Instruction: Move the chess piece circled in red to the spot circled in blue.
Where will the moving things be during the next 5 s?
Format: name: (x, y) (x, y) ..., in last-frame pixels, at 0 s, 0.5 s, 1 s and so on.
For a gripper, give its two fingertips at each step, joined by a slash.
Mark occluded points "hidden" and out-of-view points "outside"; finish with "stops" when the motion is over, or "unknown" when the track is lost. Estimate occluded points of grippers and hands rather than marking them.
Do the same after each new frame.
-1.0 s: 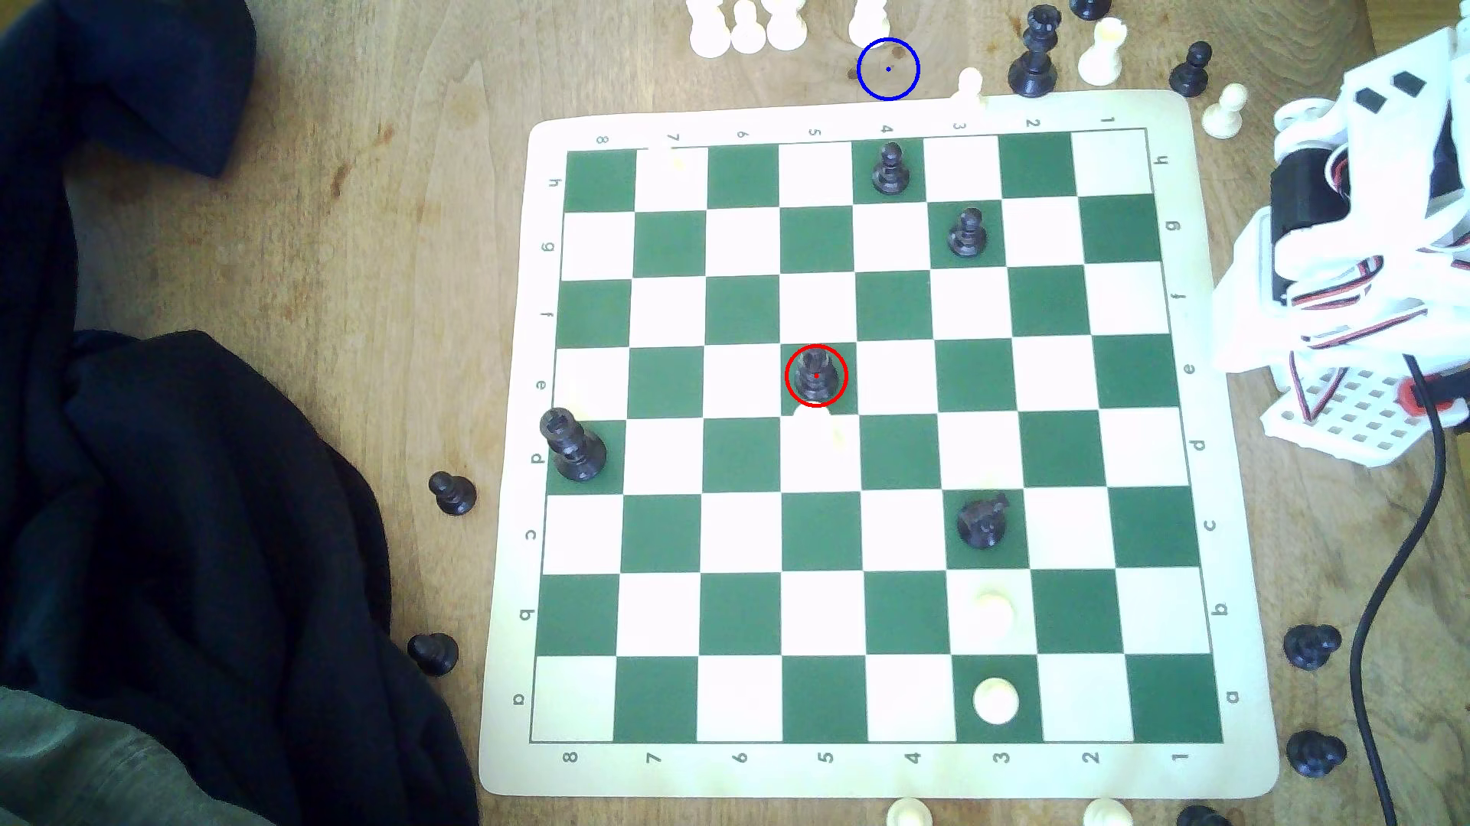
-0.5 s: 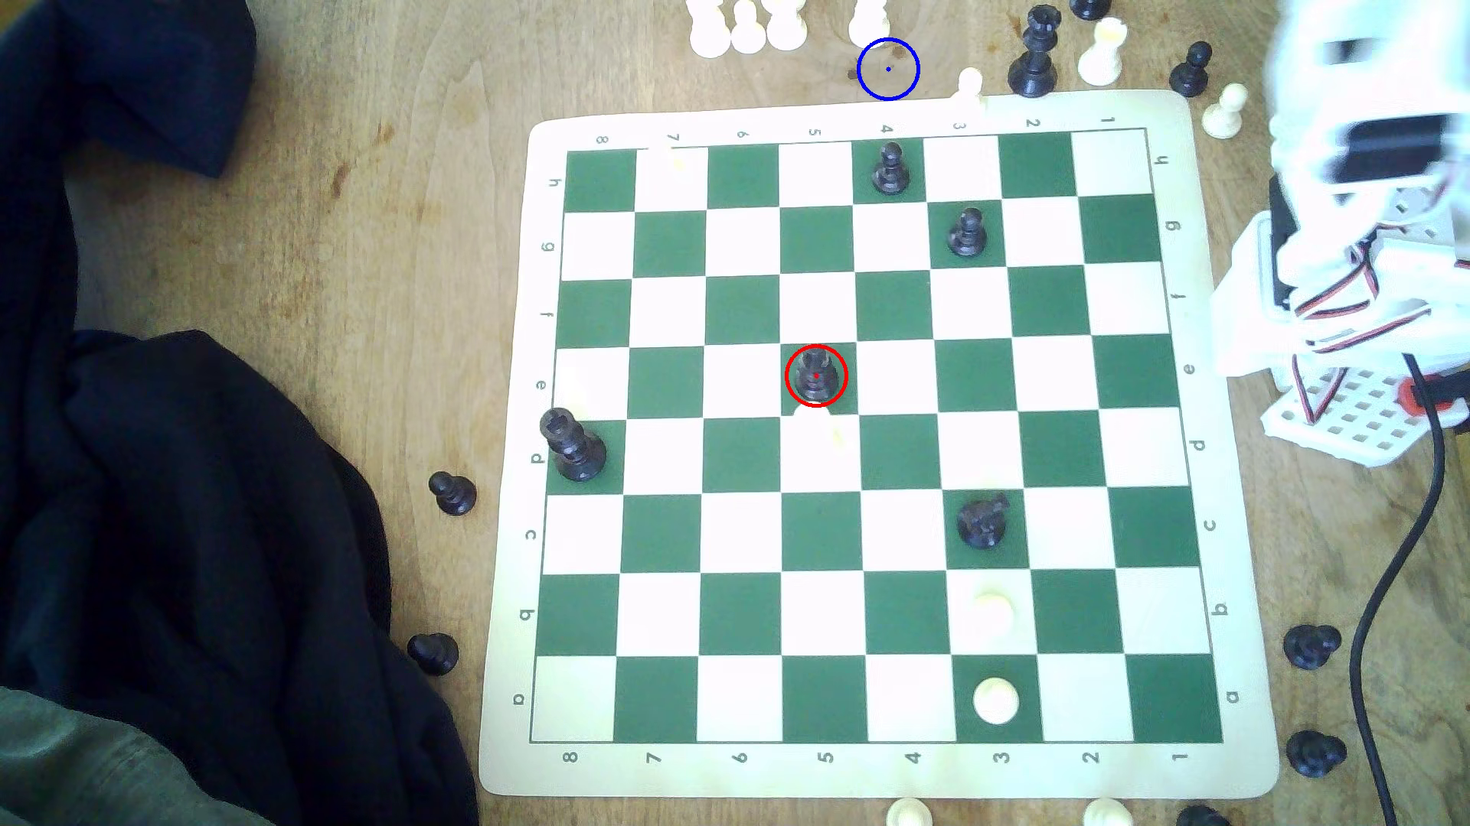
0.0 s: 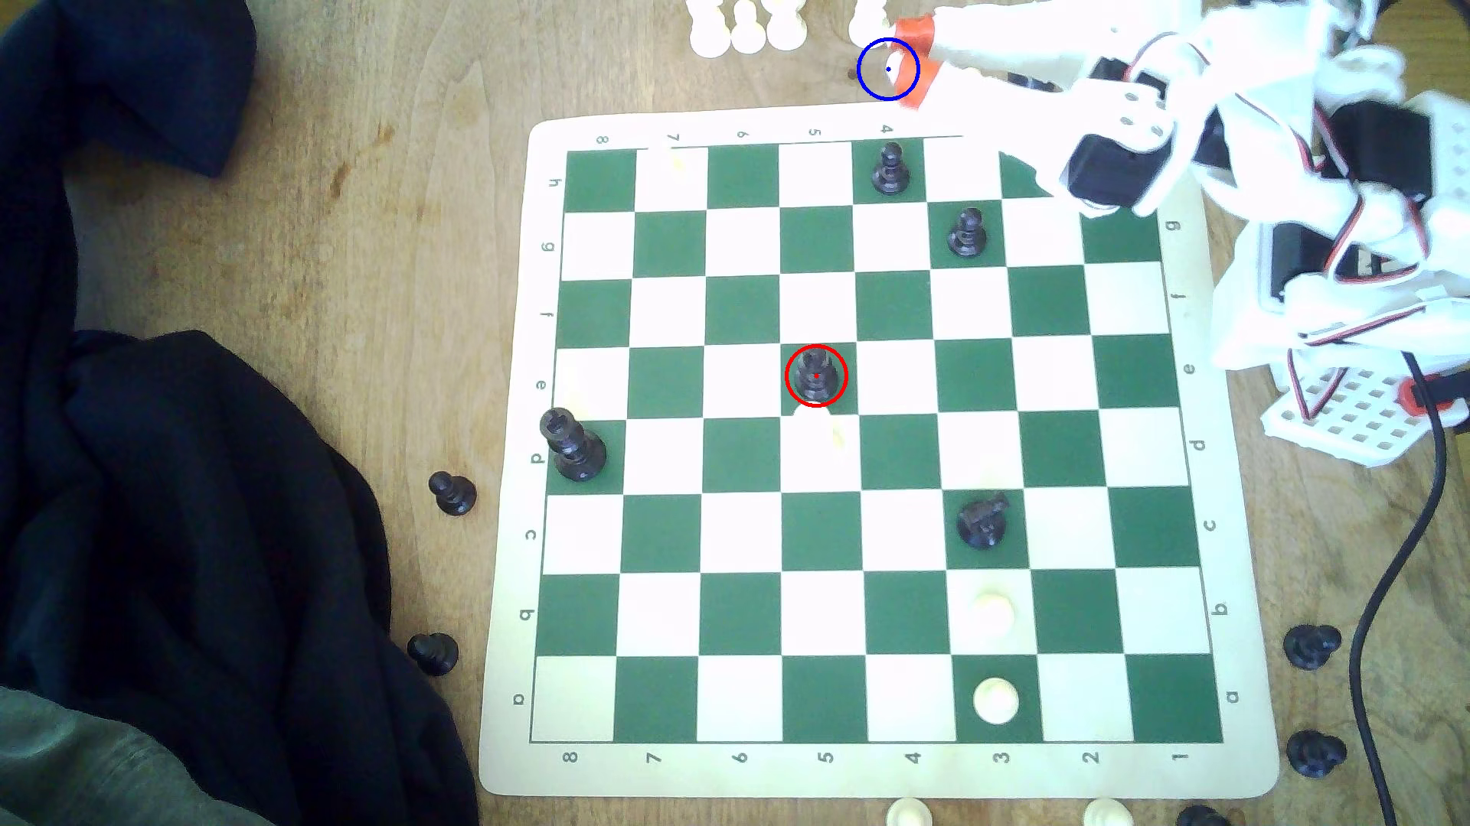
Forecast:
black chess piece: (815, 376) (815, 376) (815, 376) (815, 376) (815, 376) (815, 376) (815, 376) (815, 375) (810, 312) (808, 197) (831, 62)
gripper: (891, 72)/(894, 59) (915, 212)/(918, 158) (886, 289)/(880, 248) (843, 334)/(841, 296) (832, 367)/(829, 329) (819, 369)/(817, 330) (802, 371)/(801, 332) (793, 372)/(792, 339) (797, 378)/(796, 362) (789, 168)/(794, 153) (818, 16)/(827, 3)

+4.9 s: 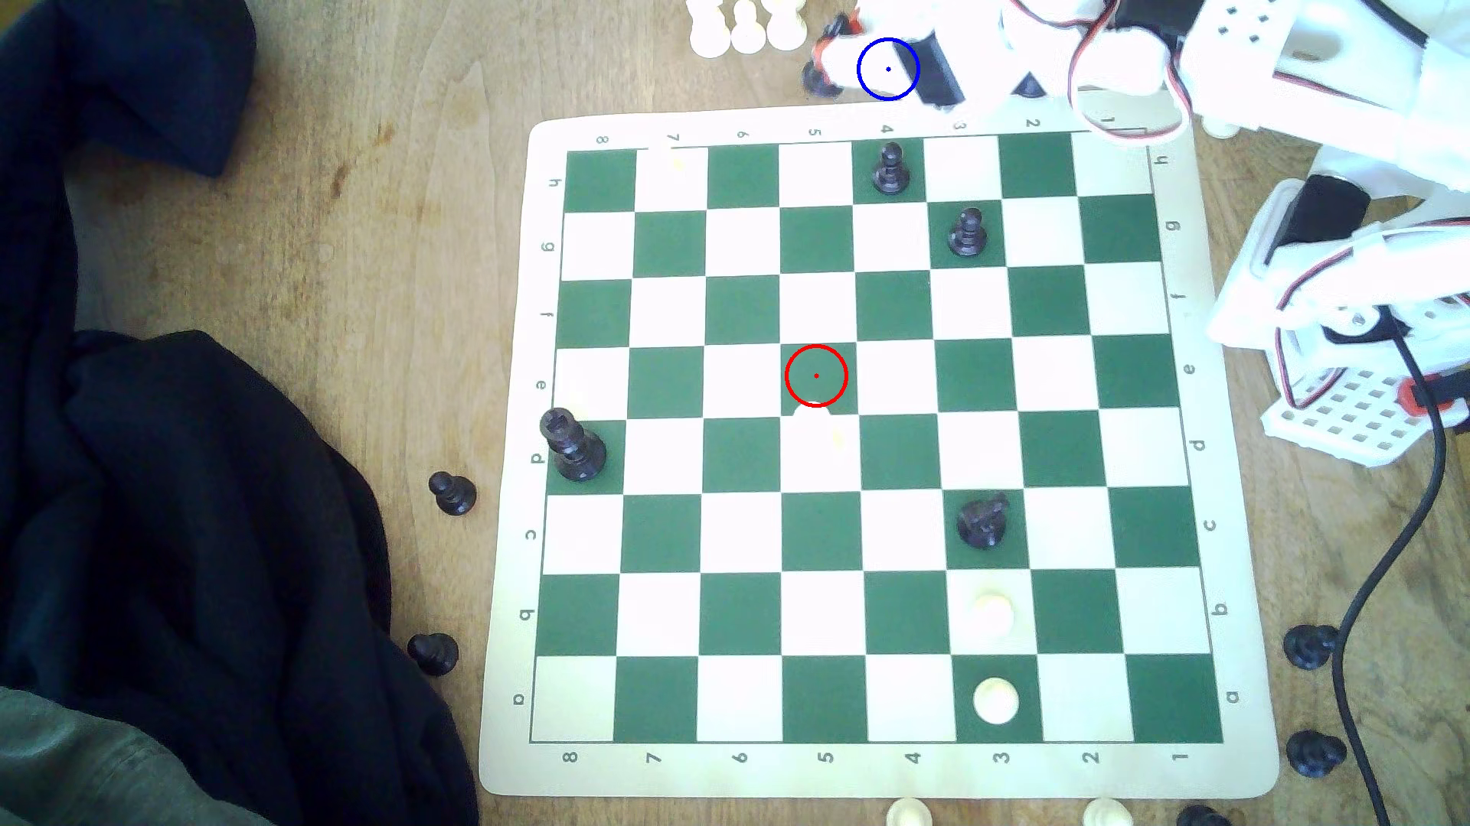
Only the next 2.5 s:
black chess piece: (825, 67) (857, 44) (880, 48) (883, 53) stops
gripper: (812, 42)/(820, 30) (836, 18)/(845, 7) (855, 24)/(864, 13) (856, 40)/(864, 29) (856, 40)/(864, 29) (861, 50)/(869, 39)

